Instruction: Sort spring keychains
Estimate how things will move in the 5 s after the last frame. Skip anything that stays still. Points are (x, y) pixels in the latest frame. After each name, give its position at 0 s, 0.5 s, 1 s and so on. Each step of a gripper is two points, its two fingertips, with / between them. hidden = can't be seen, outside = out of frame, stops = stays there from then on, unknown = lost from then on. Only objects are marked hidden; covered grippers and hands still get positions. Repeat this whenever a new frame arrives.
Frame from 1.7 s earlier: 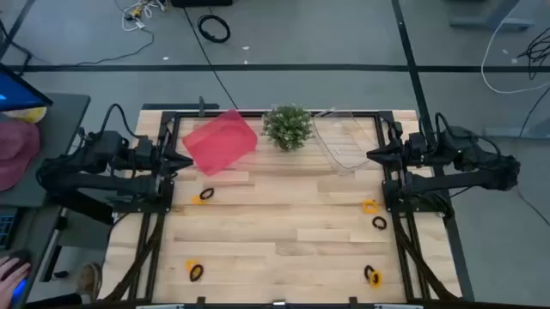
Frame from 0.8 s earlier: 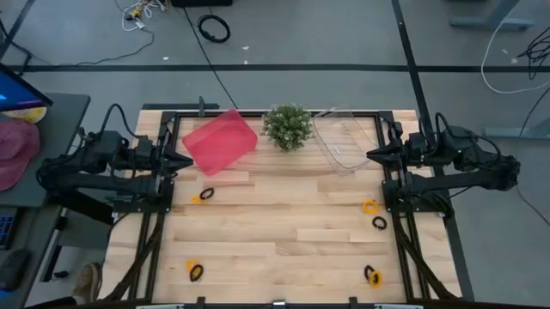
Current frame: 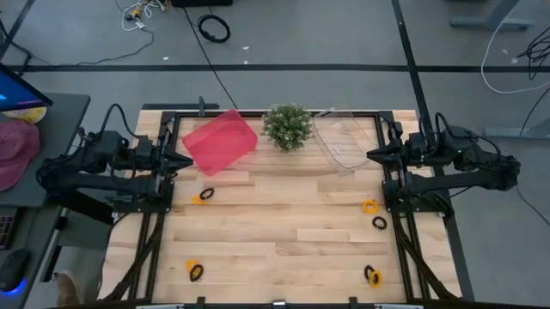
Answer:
robot's right gripper: (365, 157)/(364, 155) (365, 157)/(364, 155) (365, 157)/(364, 155) (365, 157)/(364, 155) (365, 157)/(364, 155) (365, 157)/(364, 155) (365, 157)/(364, 155) (372, 149)/(371, 146) (379, 164)/(377, 161) (353, 170)/(351, 168) (341, 181)/(341, 178)

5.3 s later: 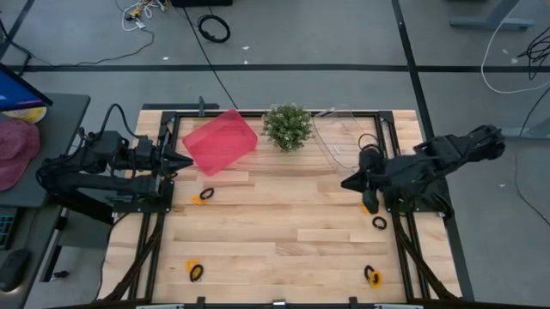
robot's right gripper: (342, 186)/(342, 184) (357, 195)/(359, 193) (372, 204)/(374, 202) (366, 209)/(367, 208) (350, 216)/(351, 214) (361, 214)/(362, 213) (365, 215)/(366, 213) (365, 213)/(370, 207) (363, 215)/(367, 209) (364, 215)/(365, 213) (336, 193)/(337, 190)

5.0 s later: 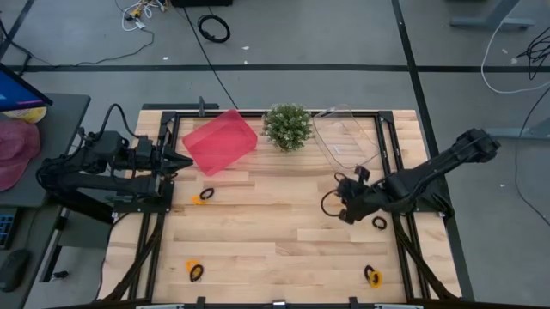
orange spring keychain: hidden (338, 163) (338, 137) (332, 129) (337, 130) stops
robot's right gripper: (336, 193)/(337, 190) (335, 158)/(337, 155) (346, 135)/(349, 133) (348, 133)/(349, 133) (347, 134)/(349, 133) (342, 143)/(343, 142) (335, 167)/(336, 166) (334, 196)/(334, 195) (334, 226)/(334, 225) (333, 252)/(333, 252) (333, 271)/(333, 269)

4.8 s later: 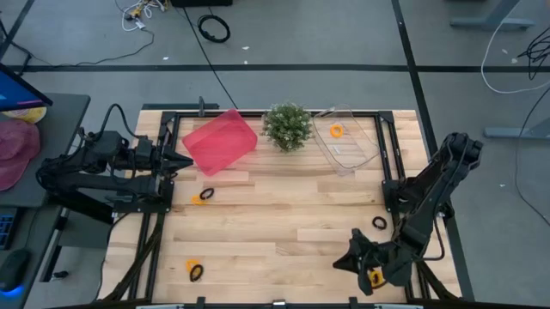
robot's right gripper: (333, 267)/(333, 265) (335, 283)/(334, 281) (351, 307)/(350, 306) (361, 296)/(361, 294) (381, 283)/(382, 282) (378, 287)/(379, 285) (378, 283)/(379, 282) (378, 276)/(380, 273) stops

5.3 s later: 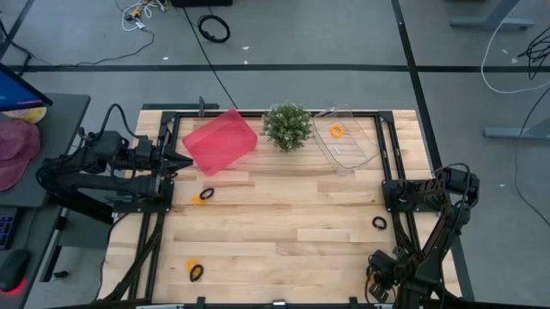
orange spring keychain: (376, 279) (375, 279) (374, 279) (374, 280) (366, 276) (358, 271) (340, 245) (333, 203) (335, 163) (343, 133) (345, 123)
robot's right gripper: (376, 275)/(379, 271) (378, 275)/(379, 274) (377, 278)/(379, 275) (378, 280)/(380, 276) (376, 276)/(377, 276) (362, 269)/(362, 269) (341, 242)/(341, 241) (336, 199)/(336, 199) (338, 160)/(338, 159) (350, 127)/(350, 127) (353, 115)/(353, 114)

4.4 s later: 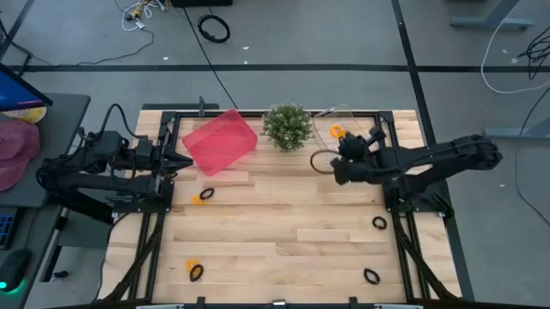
orange spring keychain: (343, 136) (345, 125) (346, 114) (352, 141) (355, 157) hidden hidden (356, 156) stops
robot's right gripper: (347, 133)/(347, 133) (354, 116)/(354, 116) (350, 115)/(353, 112) (348, 116)/(353, 113) (347, 117)/(352, 113) (331, 137)/(334, 133) (318, 170)/(321, 166) (312, 189)/(314, 184) (313, 210)/(314, 203) (314, 210)/(314, 204) (338, 224)/(336, 218)

